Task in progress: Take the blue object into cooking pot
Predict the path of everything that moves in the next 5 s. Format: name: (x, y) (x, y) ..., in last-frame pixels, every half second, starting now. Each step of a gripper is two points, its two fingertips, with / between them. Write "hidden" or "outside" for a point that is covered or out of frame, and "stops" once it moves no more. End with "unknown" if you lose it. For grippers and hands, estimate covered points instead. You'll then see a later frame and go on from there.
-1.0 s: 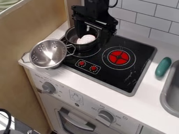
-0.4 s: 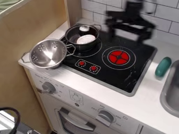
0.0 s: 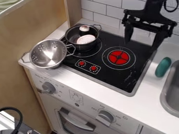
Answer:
teal toy cucumber: (163, 67) (163, 67) (163, 67) (163, 67) (162, 67) (160, 67) (159, 66) (157, 68) (151, 64) (138, 51) (126, 39)
black robot gripper: (126, 43)/(153, 51) (125, 43)/(151, 51) (134, 54)/(160, 60) (150, 64)/(176, 71) (150, 65)/(173, 72) (149, 66)/(170, 74) (148, 67)/(166, 75) (148, 72)/(162, 77) (142, 69)/(154, 73) (129, 55)/(141, 60) (116, 42)/(128, 46)

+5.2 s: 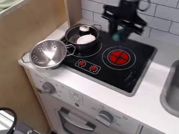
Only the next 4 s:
teal toy cucumber: (121, 34) (93, 24) (81, 19) (79, 26) (77, 34) (76, 37) stops
black robot gripper: (111, 36)/(123, 41) (84, 29)/(93, 34) (70, 22)/(78, 26) (69, 23)/(80, 30) (67, 24)/(82, 33) (74, 27)/(91, 36) (85, 32)/(105, 40) (96, 36)/(119, 44) (102, 39)/(128, 47)

